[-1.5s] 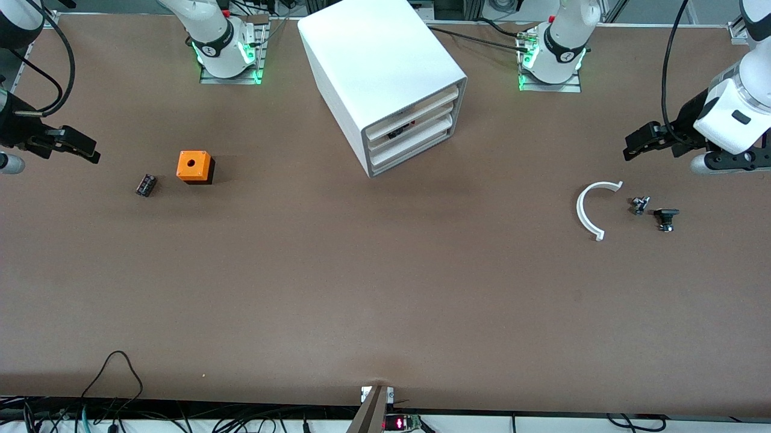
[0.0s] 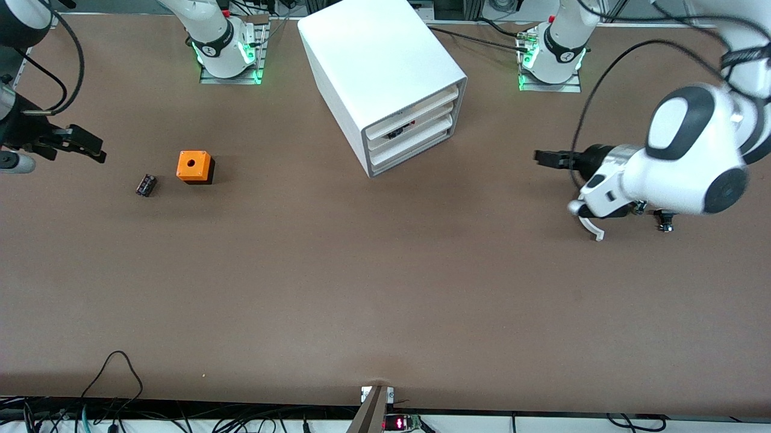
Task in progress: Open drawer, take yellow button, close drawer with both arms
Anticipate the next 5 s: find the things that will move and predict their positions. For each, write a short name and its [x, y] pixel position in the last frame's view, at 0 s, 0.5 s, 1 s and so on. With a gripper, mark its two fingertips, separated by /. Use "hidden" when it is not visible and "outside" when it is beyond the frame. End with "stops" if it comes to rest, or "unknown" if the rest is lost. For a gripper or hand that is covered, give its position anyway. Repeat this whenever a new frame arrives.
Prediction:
white drawer: [393, 75] [393, 75] [393, 75] [414, 107] [427, 127] stops
yellow button with black body: hidden hidden hidden [431, 144] [437, 155] [437, 158] [437, 158] [437, 158] [440, 158] [443, 158] hidden
robot's left gripper: [532, 154]/[564, 155] [440, 125]/[459, 132] [429, 98]/[442, 108] [447, 121]/[452, 125] [470, 150]/[474, 153] [550, 179]/[574, 196] [648, 152]/[691, 165] [643, 156]/[688, 158] [642, 157]/[686, 158] [637, 160]/[681, 161] [599, 179]/[639, 177]
robot's right gripper: [57, 157]/[103, 159] [94, 163]/[140, 161] [179, 195]/[221, 183] [266, 204]/[303, 183] [332, 219]/[361, 188] [407, 194]/[416, 158] [426, 183]/[423, 149] [429, 178]/[425, 152] [430, 173]/[427, 159] [428, 174]/[429, 159] [304, 229]/[317, 216]

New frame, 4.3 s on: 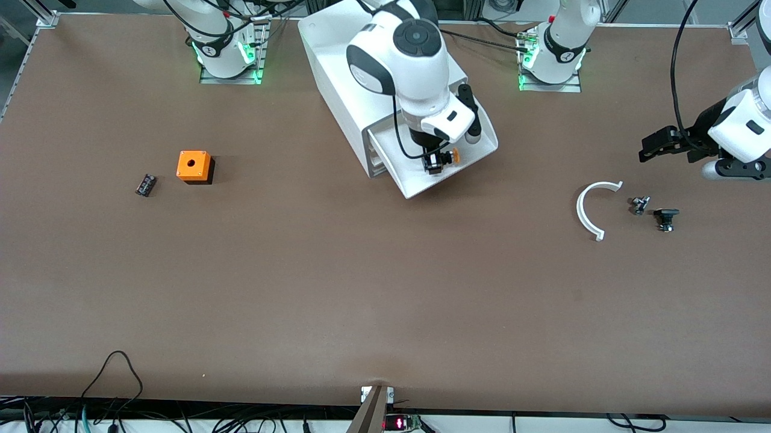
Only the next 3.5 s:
white drawer: [428, 130] [428, 130] [428, 130] [424, 125] [404, 93] [393, 75] stops
yellow button with black body: [443, 158] hidden hidden [186, 247] stops
robot's left gripper: [642, 158]/[686, 159] [622, 160]/[664, 161] [541, 196]/[578, 190] [473, 183]/[506, 175] [427, 141]/[460, 137] [417, 127]/[450, 124] [423, 134]/[456, 129] [554, 189]/[589, 187]
robot's right gripper: [433, 172]/[431, 158] [363, 209]/[371, 194] [256, 227]/[273, 220] [188, 237]/[204, 234] [161, 243]/[176, 237] [159, 240]/[191, 231] [144, 221]/[183, 213] [132, 191]/[177, 192]

